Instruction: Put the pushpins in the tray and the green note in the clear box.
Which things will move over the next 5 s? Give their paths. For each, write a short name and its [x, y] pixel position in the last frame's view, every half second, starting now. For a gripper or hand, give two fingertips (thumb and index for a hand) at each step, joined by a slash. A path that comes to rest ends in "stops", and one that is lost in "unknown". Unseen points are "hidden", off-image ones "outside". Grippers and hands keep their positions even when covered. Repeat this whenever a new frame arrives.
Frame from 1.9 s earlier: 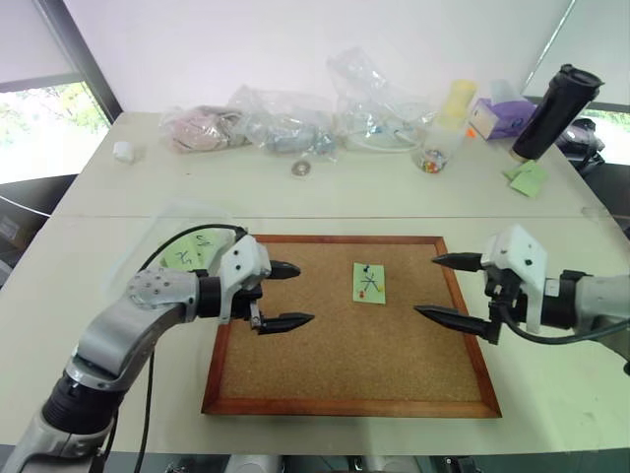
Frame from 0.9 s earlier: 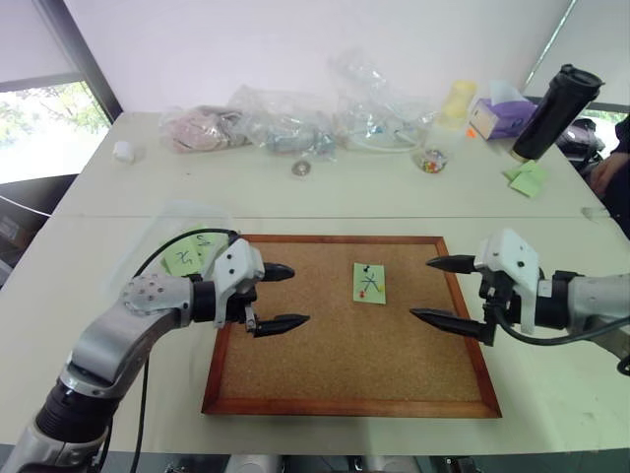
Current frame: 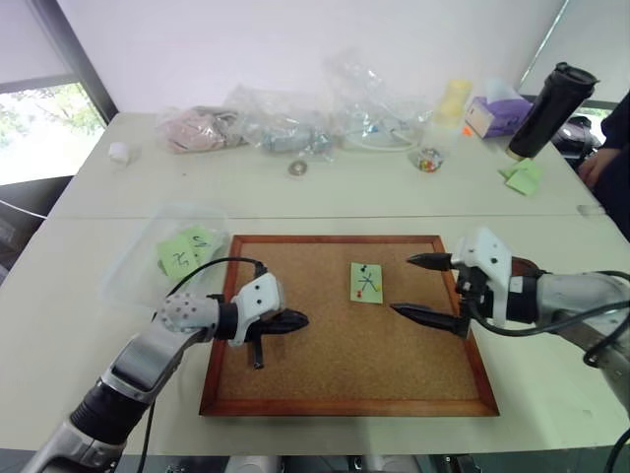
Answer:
dark blue pushpin: [366, 268] [366, 268] [366, 268] [365, 266] [381, 246] [492, 248] [513, 273] hidden [510, 281] [510, 281] hidden
yellow pushpin: [380, 288] hidden hidden [380, 288] [380, 288] [384, 290] [385, 291] [385, 291] [385, 291] [385, 291] [414, 267]
stack of green notes: [527, 178] [527, 178] [527, 178] [526, 178] [539, 166] [532, 172] hidden hidden hidden hidden hidden
right gripper: [390, 305]/[407, 260] [358, 277]/[379, 246] [357, 276]/[369, 258] [360, 270]/[365, 263] [379, 246]/[381, 242] [490, 247]/[492, 244] [512, 271]/[516, 268] [487, 269]/[518, 257] [400, 296]/[427, 270] [378, 298]/[396, 277] [408, 272]/[418, 260]
human hand on the left: [588, 183]/[580, 176] [590, 183]/[581, 176] [593, 178]/[579, 171] [559, 175]/[546, 184] [562, 152]/[556, 165] [543, 165]/[528, 177] outside outside outside outside outside
human hand on the right: outside outside outside [573, 162]/[561, 160] [579, 146]/[568, 143] [582, 153]/[569, 151] outside outside outside outside outside

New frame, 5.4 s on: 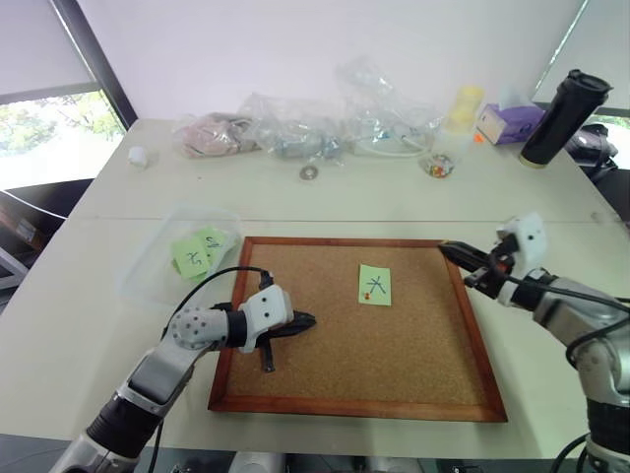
yellow pushpin: [443, 243] [506, 266] [518, 277] hidden [518, 279] stops
red pushpin: [367, 296] [367, 296] [367, 296] [367, 296] [367, 296] [367, 296] [367, 296] [366, 290] [419, 272] [509, 264] [523, 277]
right gripper: [438, 247]/[443, 242] [501, 268]/[506, 264] [515, 277]/[520, 273] [504, 266]/[540, 258] [371, 300]/[393, 268] [358, 312]/[377, 278] [361, 303]/[371, 287] [363, 291]/[366, 287] [416, 271]/[420, 268] [505, 263]/[510, 259] [515, 277]/[531, 273]

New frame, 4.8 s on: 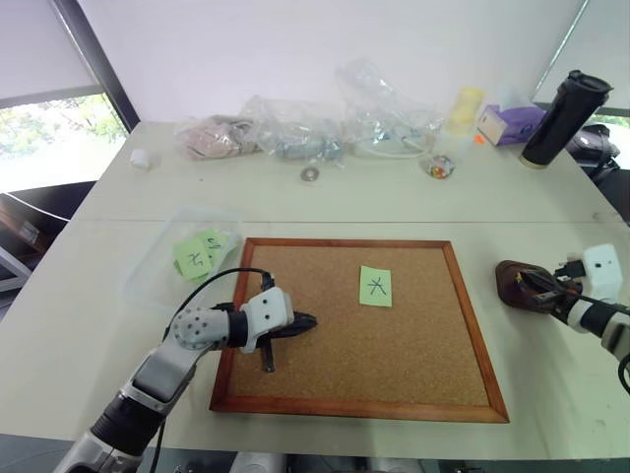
red pushpin: [523, 277] hidden [534, 287] hidden [527, 283] hidden hidden hidden hidden hidden hidden
green note marked 六: [376, 287] [376, 287] [376, 287] [376, 287] [376, 286] [374, 282] [372, 275] [373, 266] [374, 263] [375, 261] [376, 257]
right gripper: [518, 275]/[523, 271] [512, 281]/[543, 275] [502, 285]/[538, 278] [444, 295]/[470, 271] [391, 314]/[405, 272] [385, 302]/[399, 264] [381, 296]/[389, 273] [379, 287]/[379, 280] [376, 280]/[376, 275] [377, 277]/[377, 272] [378, 272]/[377, 267]

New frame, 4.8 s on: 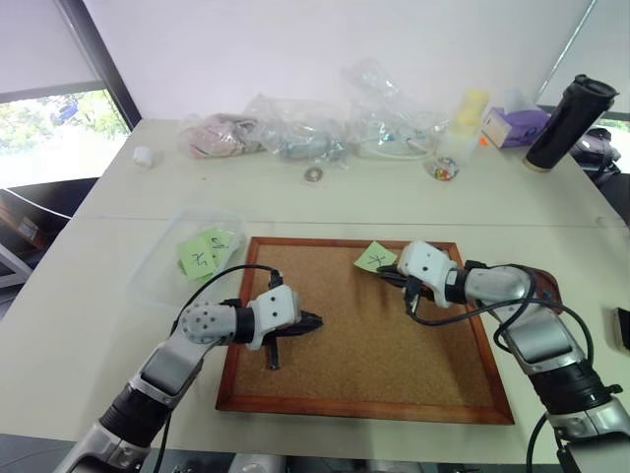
green note marked 六: [376, 258] [377, 256] [369, 251] [367, 250] [367, 250] [367, 250] [366, 249] [359, 252] [348, 259] [342, 258] [339, 255]
left gripper: [323, 323]/[321, 318] [323, 320]/[321, 315] [306, 304]/[304, 299] [315, 297]/[313, 292] [323, 289]/[321, 284] [325, 294]/[323, 290] [323, 298]/[321, 294] [322, 298]/[320, 294] [316, 265]/[313, 261] [322, 257]/[318, 253] [331, 257]/[328, 253]
right gripper: [378, 274]/[377, 269] [377, 270]/[377, 265] [375, 270]/[376, 265] [373, 268]/[376, 264] [368, 257]/[384, 239] [361, 256]/[387, 235] [357, 258]/[383, 238] [365, 252]/[373, 246] [359, 251]/[362, 247] [355, 250]/[358, 246] [352, 247]/[355, 244]

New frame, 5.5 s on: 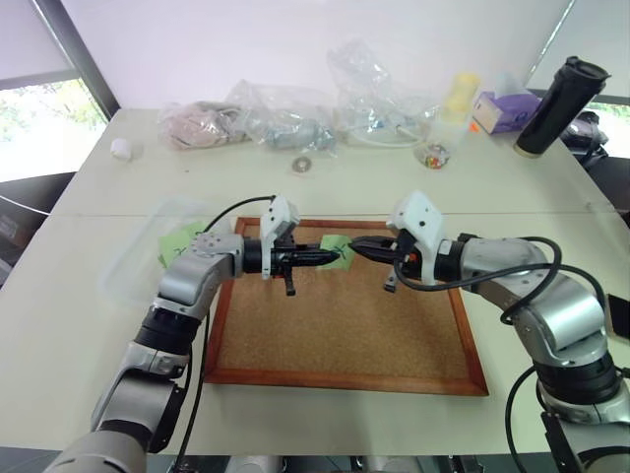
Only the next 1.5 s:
green note marked 六: [335, 252] [296, 202] [230, 148] [176, 243]
left gripper: [341, 256]/[337, 253] [302, 206]/[298, 203] [236, 154]/[232, 151] [182, 245]/[177, 243]
right gripper: [348, 245]/[351, 241] [358, 244]/[370, 225] [364, 245]/[385, 211] [352, 254]/[369, 219]

